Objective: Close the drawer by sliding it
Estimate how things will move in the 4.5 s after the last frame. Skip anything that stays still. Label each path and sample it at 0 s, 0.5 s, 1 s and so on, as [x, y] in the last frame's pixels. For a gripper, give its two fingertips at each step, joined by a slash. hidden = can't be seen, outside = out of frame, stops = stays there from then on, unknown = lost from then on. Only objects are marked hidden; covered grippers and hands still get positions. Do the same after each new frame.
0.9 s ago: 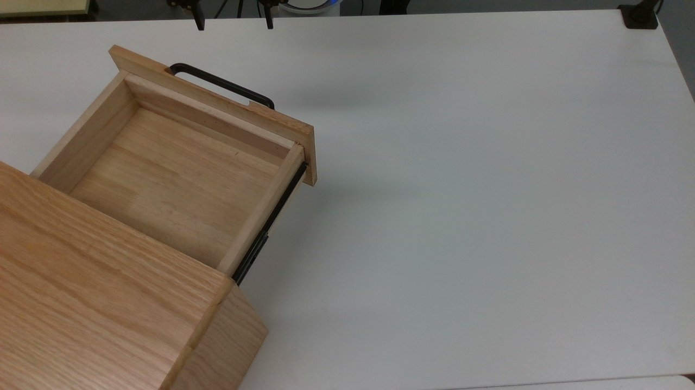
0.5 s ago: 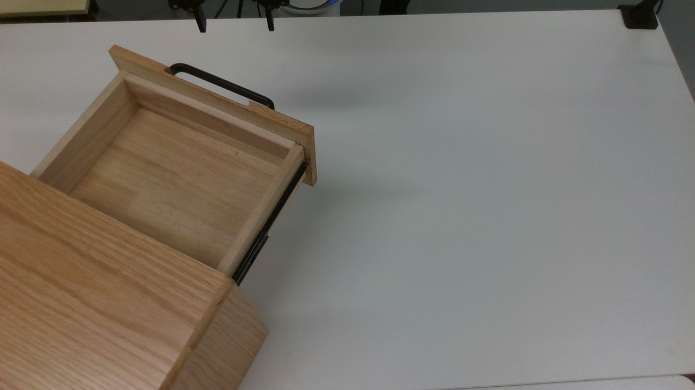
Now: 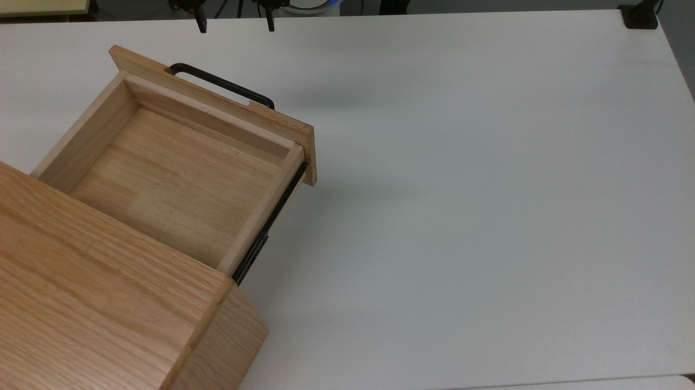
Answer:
wooden drawer with black handle: [176, 168] [176, 168] [176, 168] [176, 169] [137, 218] [100, 265] [82, 289] stops
gripper: [208, 30]/[270, 28] [208, 31]/[269, 29] [217, 47]/[261, 48] [255, 99]/[261, 101] [225, 145]/[230, 148] [175, 185]/[179, 187] [139, 206]/[142, 209] [136, 191]/[139, 193] [212, 91]/[215, 93] [245, 39]/[297, 52]

